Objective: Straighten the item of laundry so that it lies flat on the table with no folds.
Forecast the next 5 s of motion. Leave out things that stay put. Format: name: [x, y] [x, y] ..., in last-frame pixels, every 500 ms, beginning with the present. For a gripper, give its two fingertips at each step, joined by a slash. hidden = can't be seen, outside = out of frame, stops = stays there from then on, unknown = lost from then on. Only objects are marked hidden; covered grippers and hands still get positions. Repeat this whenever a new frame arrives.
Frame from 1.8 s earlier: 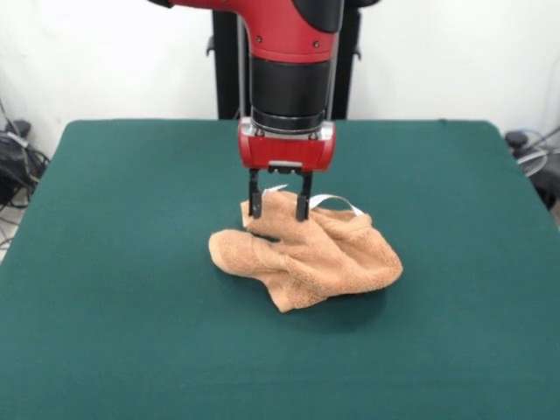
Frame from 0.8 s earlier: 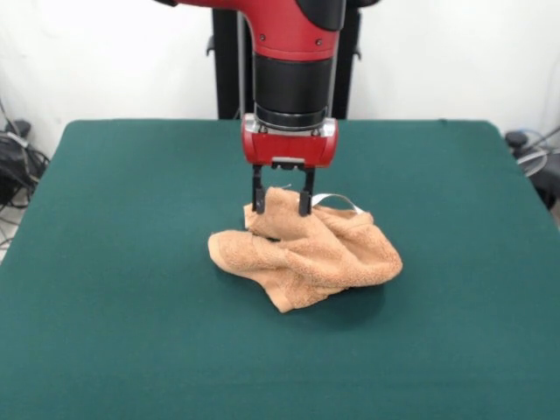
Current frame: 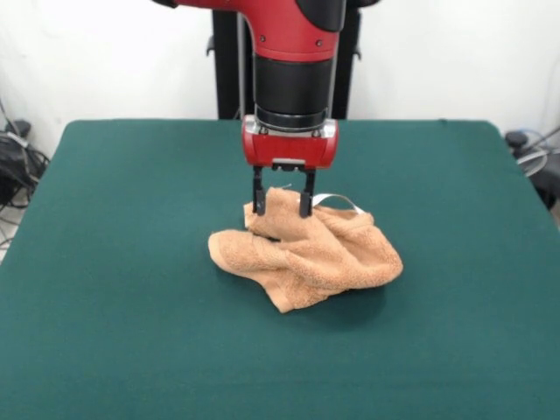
gripper: [303, 214]/[269, 213] [303, 216]/[269, 215] [303, 216]/[269, 215] [306, 216]/[272, 215] [309, 216]/[275, 215] [308, 216]/[275, 216] [308, 217]/[274, 217] [311, 211]/[278, 210] [323, 193]/[291, 193] stops

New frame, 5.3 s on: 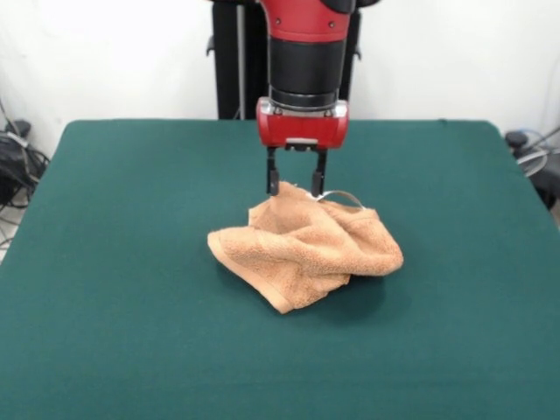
gripper: [315, 193]/[282, 193] [309, 191]/[276, 191] [281, 191]/[281, 191] [266, 190]/[266, 190] [267, 190]/[267, 190] [267, 191]/[267, 191] [277, 191]/[269, 191] [296, 193]/[262, 192] [296, 194]/[263, 192] [318, 198]/[285, 197] [346, 198]/[313, 199]

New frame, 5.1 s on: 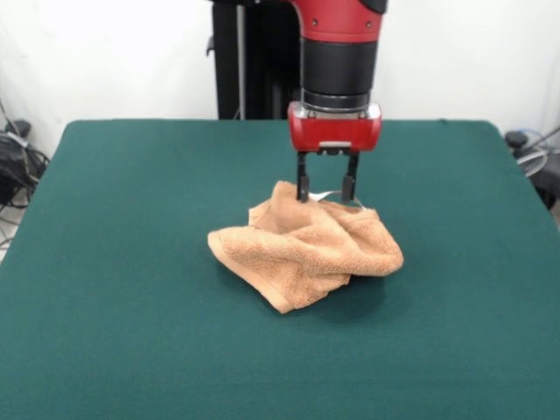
gripper: [346, 198]/[313, 199] [337, 212]/[304, 212] [301, 219]/[268, 218] [288, 219]/[256, 219] [291, 220]/[259, 220] [294, 220]/[271, 220] [288, 220]/[281, 220] [301, 220]/[269, 220] [308, 208]/[277, 208] [295, 195]/[264, 195] [285, 185]/[255, 185]

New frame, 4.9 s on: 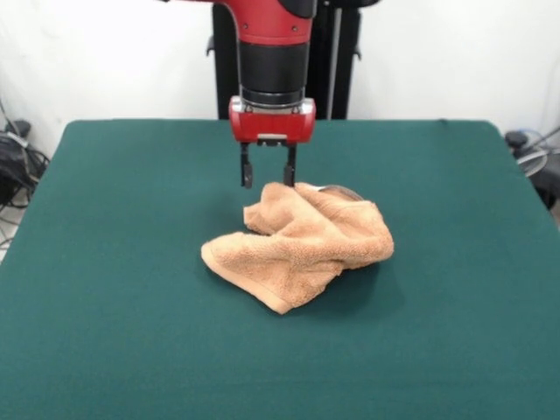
gripper: [288, 185]/[257, 186] [285, 185]/[254, 185] [289, 183]/[258, 183] [309, 178]/[276, 178] [346, 183]/[314, 185] [370, 194]/[341, 197] [367, 201]/[338, 203] [330, 196]/[299, 197] [294, 174]/[260, 173] [302, 176]/[268, 175] [310, 182]/[277, 181]

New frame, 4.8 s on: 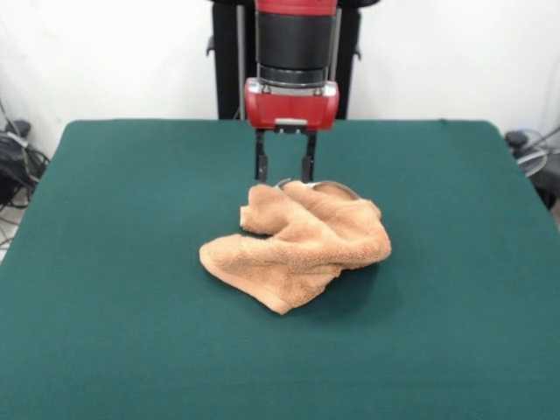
orange towel: [297, 242] [297, 242] [297, 242] [297, 243] [297, 245] [297, 246] [297, 246] [295, 244] [298, 233] [305, 221] [312, 209]
gripper: [305, 179]/[271, 178] [327, 184]/[295, 185] [352, 188]/[321, 190] [354, 196]/[324, 199] [353, 214]/[323, 216] [336, 221]/[336, 221] [336, 221]/[336, 221] [335, 211]/[335, 211] [337, 186]/[337, 186] [343, 162]/[343, 162] [349, 142]/[349, 142]

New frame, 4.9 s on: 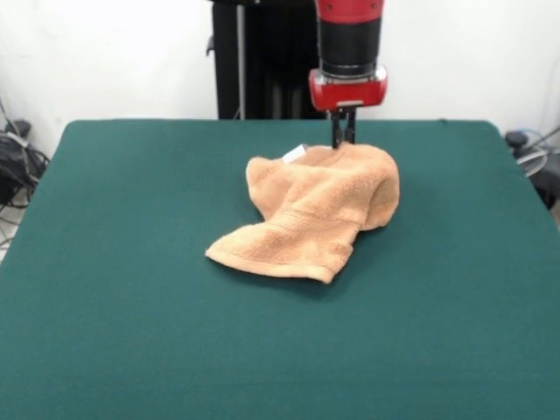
orange towel: [311, 211] [316, 202] [318, 198] [320, 195] [321, 194] [318, 195] [316, 199] [316, 203] [315, 205] stops
gripper: [348, 146]/[348, 146] [350, 130]/[350, 130] [352, 119]/[352, 119] [351, 116]/[351, 116] [347, 116]/[347, 116] [331, 120]/[331, 120] [320, 133]/[320, 133] [314, 146]/[314, 146] [313, 150]/[313, 150] [310, 157]/[310, 157] [314, 159]/[314, 159]

